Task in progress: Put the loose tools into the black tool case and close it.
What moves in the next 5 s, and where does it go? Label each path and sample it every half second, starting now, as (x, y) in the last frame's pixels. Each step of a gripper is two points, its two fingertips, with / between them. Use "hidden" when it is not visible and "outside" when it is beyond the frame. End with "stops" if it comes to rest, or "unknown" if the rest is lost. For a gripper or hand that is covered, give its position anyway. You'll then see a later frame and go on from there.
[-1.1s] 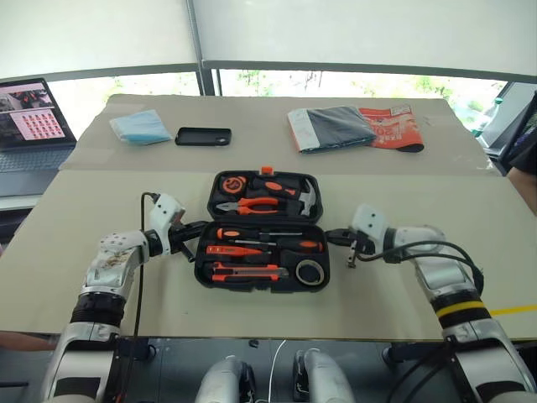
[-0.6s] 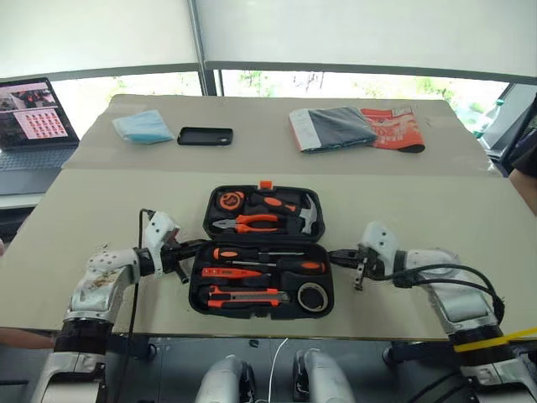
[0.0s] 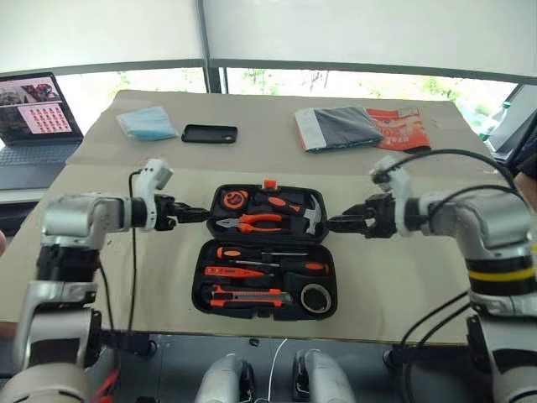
black tool case with orange latch: (264, 253) (265, 243) (267, 234) (268, 230) (271, 253) (272, 260) (270, 254) (257, 228) stops
left gripper: (211, 212)/(210, 216) (217, 207)/(216, 211) (224, 202)/(223, 207) (211, 203)/(211, 207) (180, 217)/(190, 231) (183, 223)/(192, 237) (215, 222)/(214, 227) (212, 214)/(213, 216) (263, 212)/(264, 216) (279, 226)/(279, 228) (273, 225)/(273, 228)
right gripper: (326, 221)/(326, 225) (321, 215)/(321, 219) (316, 209)/(316, 212) (327, 208)/(325, 211) (360, 238)/(352, 251) (351, 266)/(344, 279) (305, 287)/(304, 290) (304, 241)/(304, 244) (310, 256)/(309, 258) (294, 255)/(294, 258) (289, 248)/(288, 251)

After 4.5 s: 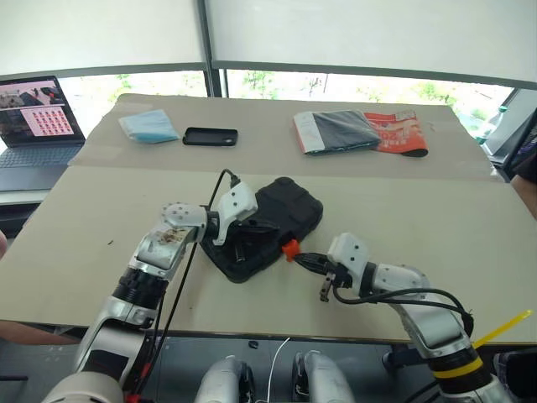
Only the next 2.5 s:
left gripper: (279, 226)/(279, 228) (273, 225)/(273, 228) (268, 225)/(268, 227) (264, 224)/(264, 226) (261, 224)/(261, 226) (218, 223)/(224, 234)
right gripper: (294, 255)/(294, 258) (289, 248)/(288, 251) (283, 241)/(282, 244) (282, 238)/(281, 241) (282, 247)/(282, 249) (314, 247)/(308, 259)

